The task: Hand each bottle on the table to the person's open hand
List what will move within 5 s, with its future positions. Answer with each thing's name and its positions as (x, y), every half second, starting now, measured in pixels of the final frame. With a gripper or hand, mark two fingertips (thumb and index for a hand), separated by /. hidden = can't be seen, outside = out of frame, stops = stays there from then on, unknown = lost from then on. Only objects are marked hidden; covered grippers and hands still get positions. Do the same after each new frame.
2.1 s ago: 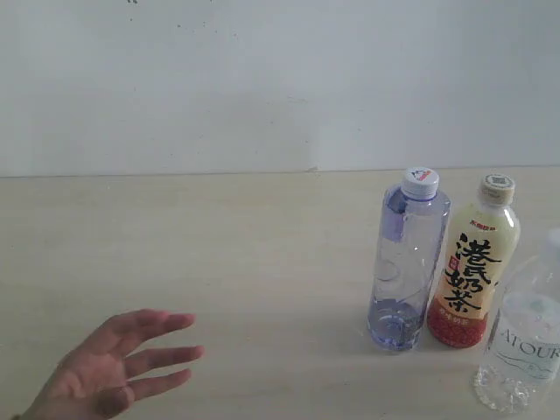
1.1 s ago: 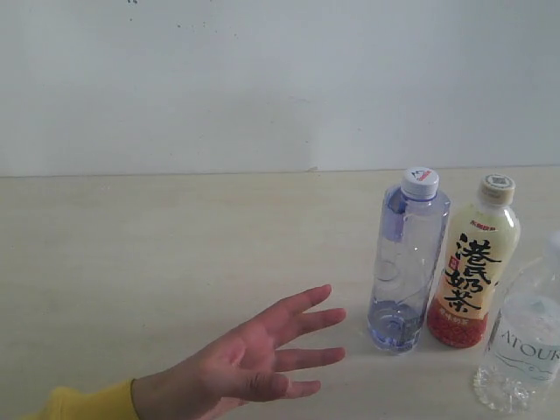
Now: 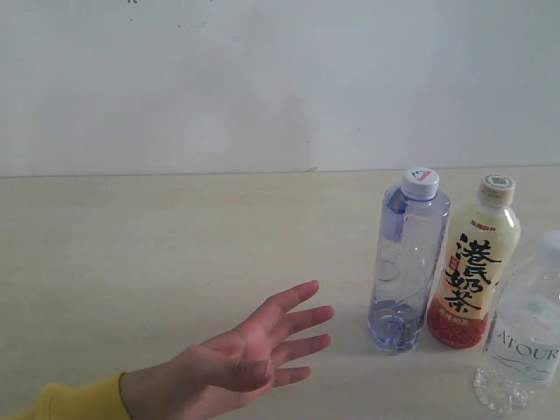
clear Atour water bottle: (524, 329) (524, 329) (524, 329) (524, 329) (512, 334) (454, 360) (396, 385) (291, 350) (256, 338) (76, 261) hidden
person's hand: (265, 370)/(317, 285) (265, 381)/(318, 287) (267, 389)/(320, 291) (270, 394)/(320, 293) (272, 399)/(322, 295) (272, 409)/(325, 298) (271, 418)/(328, 301) (289, 390)/(313, 302) (261, 377)/(267, 291) (69, 308)/(42, 243) (33, 329)/(33, 239)
robot's right gripper: outside (558, 242)/outside (531, 236)/outside (502, 239)/outside (520, 237)/(556, 230) (512, 257)/(547, 249) (377, 293)/(406, 273) (216, 246)/(250, 222) (222, 200)/(292, 163) (533, 108)/outside (509, 195)/outside

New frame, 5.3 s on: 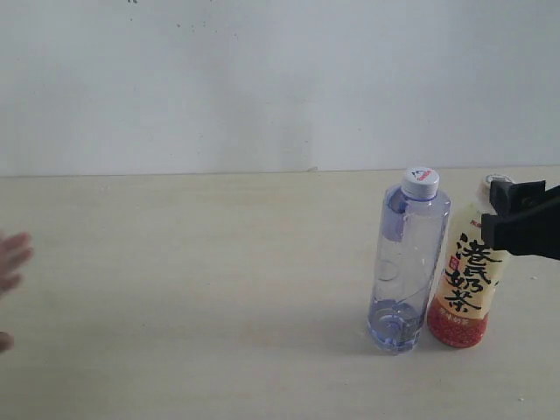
cream and red milk tea bottle: (473, 266) (473, 266) (473, 266) (477, 266) (519, 267) (505, 305) (385, 339) (315, 333) (210, 320) hidden hidden
person's hand: (10, 341)/(28, 237) (302, 418)/(311, 286) (313, 418)/(330, 283) (312, 418)/(331, 284) (313, 418)/(330, 281) (315, 418)/(329, 279) (315, 418)/(332, 289) (304, 397)/(310, 289) (219, 381)/(219, 294) outside outside
robot's right gripper: (504, 189)/outside (471, 206)/(549, 192) (473, 191)/(534, 184) (475, 190)/(511, 187) (539, 163)/outside (552, 189)/outside (349, 276)/(388, 254) (248, 213)/(290, 192) (375, 100)/(492, 79) (442, 99)/(545, 80) (373, 165)/(450, 147)

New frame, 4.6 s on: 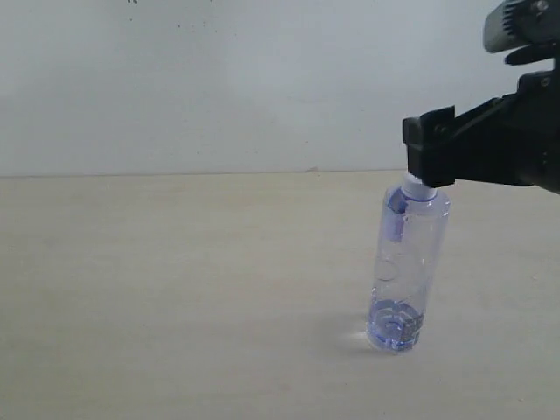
blue-tinted water bottle: (407, 262) (407, 262) (407, 262) (389, 269) (344, 287) (299, 304) (261, 291) (194, 298) hidden hidden hidden
person's hand: outside outside (189, 369)/(201, 264) (312, 378)/(303, 260) (307, 376)/(298, 269) (301, 374)/(294, 278) (281, 351)/(286, 268) (216, 354)/(219, 274) outside outside outside
robot's right gripper: (415, 129)/(506, 107) (373, 162)/(448, 145) (381, 186)/(453, 169) (398, 184)/(434, 177) (404, 133)/(442, 121) (293, 200)/(331, 178) (176, 182)/(221, 154) (300, 57)/(375, 40) outside outside outside

